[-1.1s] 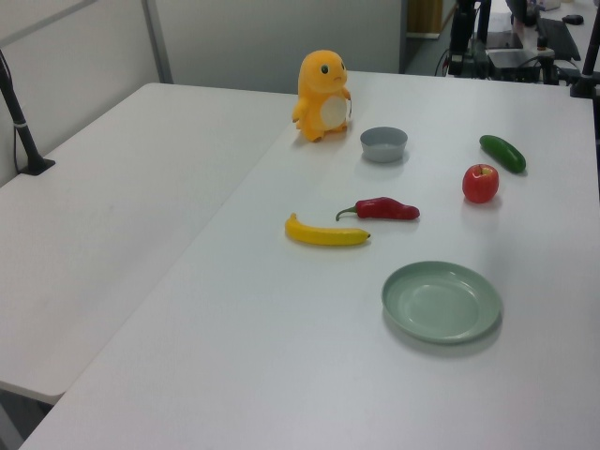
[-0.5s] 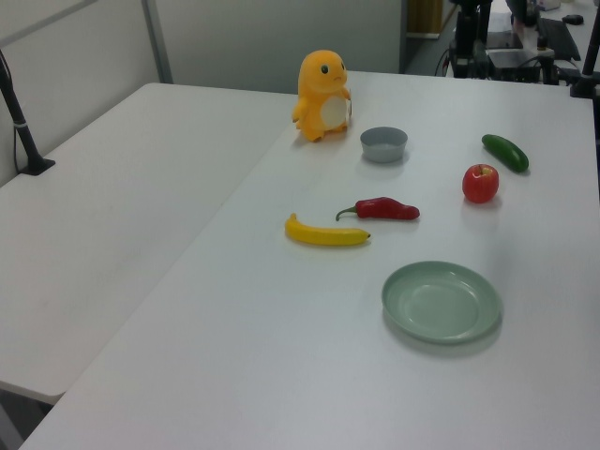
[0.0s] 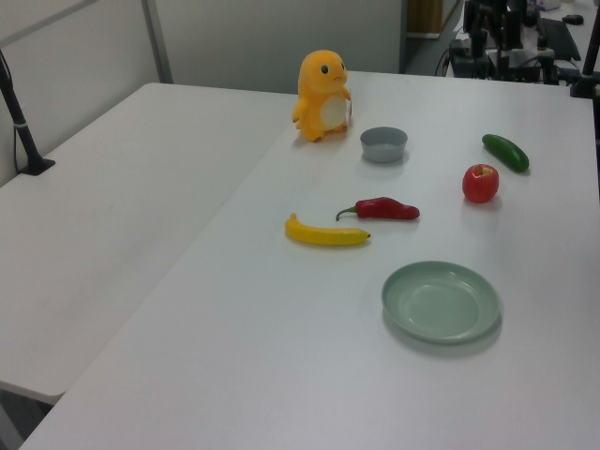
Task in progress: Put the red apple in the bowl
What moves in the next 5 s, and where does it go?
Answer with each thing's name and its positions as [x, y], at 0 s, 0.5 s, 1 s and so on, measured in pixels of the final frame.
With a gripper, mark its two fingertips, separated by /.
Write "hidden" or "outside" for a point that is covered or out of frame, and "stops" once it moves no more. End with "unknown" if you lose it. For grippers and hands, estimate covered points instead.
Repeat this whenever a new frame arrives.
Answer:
red apple: [480, 184] [480, 184] [480, 184] [480, 184] [480, 183] [480, 174] [461, 124] [424, 90] [391, 105] [385, 124] [385, 133]
robot gripper: [502, 68]/[477, 57] [513, 102]/[484, 91] [510, 152]/[480, 136] [505, 185]/[474, 168] [498, 192]/[471, 174] [496, 183]/[473, 167] [475, 133]/[458, 118] [435, 101]/[427, 87] [399, 119]/[398, 103] [392, 137]/[393, 121] [391, 139]/[391, 120]

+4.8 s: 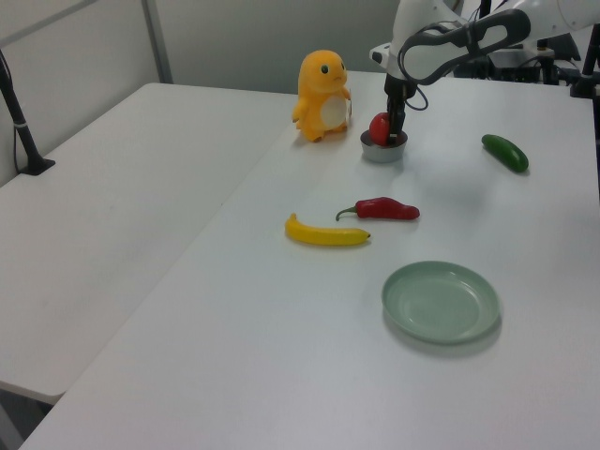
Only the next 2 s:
robot gripper: [392, 143]/[392, 126] [391, 133]/[389, 112] [415, 63]/[425, 47] [443, 38]/[465, 25] [451, 73]/[465, 58]

